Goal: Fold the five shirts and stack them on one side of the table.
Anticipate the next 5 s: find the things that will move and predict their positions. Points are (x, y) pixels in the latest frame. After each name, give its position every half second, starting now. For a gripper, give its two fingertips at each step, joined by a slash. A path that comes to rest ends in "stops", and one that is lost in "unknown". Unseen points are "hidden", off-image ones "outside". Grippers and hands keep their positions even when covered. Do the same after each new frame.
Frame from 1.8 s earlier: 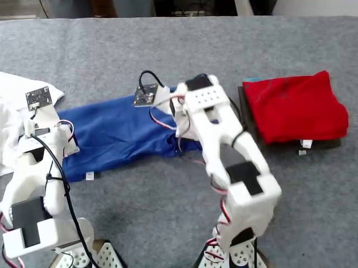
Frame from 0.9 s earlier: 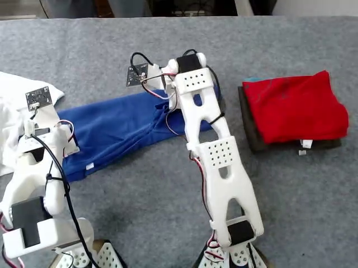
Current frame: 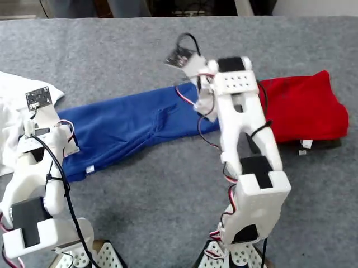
blue shirt: (133, 125) (134, 124) (134, 124) (134, 124) (134, 124) (134, 124) (134, 124) (133, 123) (130, 123) (135, 121) (157, 118)
left gripper: (68, 153)/(65, 155) (68, 151)/(64, 152) (60, 145)/(54, 148) (54, 138)/(44, 143) (69, 147)/(45, 150) (67, 151)/(40, 148) (67, 147)/(40, 143) (68, 146)/(42, 138) (60, 142)/(45, 135) (64, 122)/(59, 121) (134, 109)/(129, 108)
right gripper: (211, 119)/(219, 114) (220, 132)/(226, 128) (219, 133)/(225, 130) (217, 135)/(223, 131) (222, 128)/(228, 125) (224, 126)/(230, 122) (224, 126)/(230, 122) (224, 126)/(230, 122) (224, 126)/(230, 122) (241, 120)/(248, 116) (284, 119)/(291, 116)

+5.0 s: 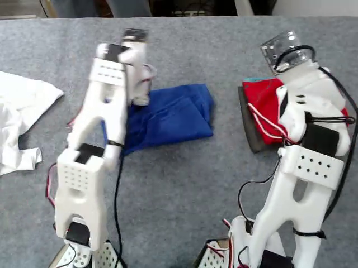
blue shirt: (157, 118) (167, 114) (170, 111) (172, 111) stops
left gripper: (134, 109)/(129, 108) (178, 105)/(174, 104) (190, 105)/(186, 104) (169, 87)/(157, 86) (110, 93)/(94, 94) (58, 106)/(40, 108) (67, 114)/(50, 116) (77, 121)/(61, 125) (88, 127)/(73, 131) (106, 126)/(93, 127) (127, 117)/(116, 117)
right gripper: (284, 119)/(291, 116) (289, 119)/(296, 117) (289, 119)/(296, 117) (274, 122)/(282, 119) (211, 118)/(220, 114) (157, 114)/(166, 108) (180, 114)/(188, 108) (202, 113)/(211, 108) (221, 114)/(230, 107) (227, 115)/(236, 105) (219, 118)/(226, 107)

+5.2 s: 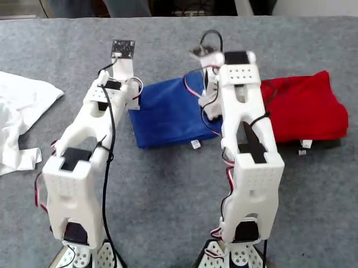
blue shirt: (173, 112) (174, 111) (175, 111) (175, 111) (175, 111) (175, 111) (175, 111) (175, 111) (175, 110) (175, 109) (195, 91)
left gripper: (136, 111)/(125, 112) (136, 106)/(124, 107) (111, 104)/(96, 107) (100, 123)/(87, 127) (96, 140)/(84, 145) (103, 127)/(88, 133) (129, 90)/(110, 99) (142, 95)/(123, 101) (138, 95)/(125, 100) (133, 95)/(129, 97) (153, 80)/(149, 81)
right gripper: (211, 121)/(218, 108) (225, 121)/(232, 107) (214, 123)/(222, 108) (201, 122)/(211, 111) (192, 120)/(202, 113) (195, 119)/(201, 114) (197, 119)/(203, 114) (197, 119)/(203, 114) (197, 119)/(203, 114) (197, 119)/(203, 114) (218, 102)/(224, 97)

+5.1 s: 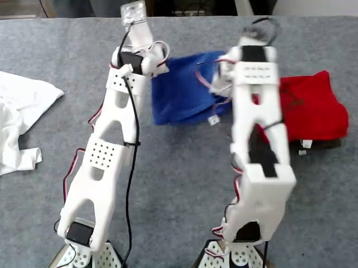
blue shirt: (199, 88) (272, 92) (302, 98) (304, 104) (305, 110) stops
white shirt with cartoon print: (14, 116) (14, 116) (14, 116) (14, 116) (14, 116) (14, 116) (14, 116) (15, 117) (39, 124) (112, 150) (126, 169)
left gripper: (157, 76)/(153, 78) (222, 89)/(218, 90) (216, 88)/(209, 90) (162, 77)/(152, 82) (108, 67)/(95, 73) outside outside outside (77, 133)/(72, 136) (161, 171)/(153, 181) (132, 130)/(104, 162)
right gripper: (223, 98)/(228, 94) (303, 108)/(308, 104) (334, 116)/(339, 110) (333, 121)/(337, 114) (331, 127)/(336, 117) (325, 110)/(333, 104) (311, 86)/(322, 86) (285, 93)/(296, 93) (284, 95)/(295, 95) (272, 96)/(284, 96) (232, 109)/(243, 105)

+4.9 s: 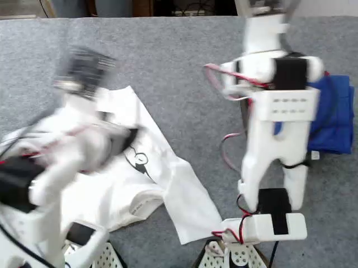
white shirt with cartoon print: (126, 169) (126, 169) (126, 169) (126, 169) (126, 169) (126, 169) (126, 169) (126, 169) (126, 169) (126, 169) (121, 154)
left gripper: (138, 130)/(109, 163) (107, 129)/(82, 159) (77, 129)/(56, 155) (90, 90)/(77, 123) (110, 88)/(89, 104) (119, 103)/(95, 105) (119, 110)/(97, 111) (115, 111)/(97, 119) (115, 119)/(100, 126) (110, 122)/(101, 126) (104, 61)/(98, 65)
right gripper: (241, 103)/(252, 100) (197, 132)/(206, 124) (153, 161)/(160, 148) (162, 149)/(171, 140) (215, 139)/(225, 133) (228, 142)/(238, 137) (228, 145)/(238, 140) (228, 145)/(238, 140) (228, 145)/(238, 140) (228, 145)/(238, 140) (228, 151)/(238, 145)

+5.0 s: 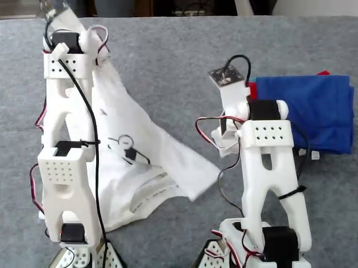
white shirt with cartoon print: (121, 154) (119, 145) (117, 145) (130, 135) (139, 127) (138, 129) (140, 132) (134, 131) (130, 137) (126, 142) (124, 146)
left gripper: (104, 61)/(98, 65) (114, 56)/(109, 60) (99, 58)/(94, 62) (98, 58)/(93, 63) (94, 59)/(89, 64) (75, 71)/(70, 75) (56, 92)/(52, 95) (45, 96)/(41, 98) (39, 84)/(35, 87) (33, 71)/(28, 75) (30, 73)/(25, 76)
right gripper: (228, 151)/(238, 145) (196, 180)/(204, 170) (183, 180)/(189, 176) (204, 133)/(209, 130) (215, 99)/(222, 97) (191, 127)/(200, 122) (171, 162)/(180, 155) (175, 156)/(183, 150) (167, 176)/(174, 170) (160, 196)/(165, 190) (162, 176)/(168, 170)

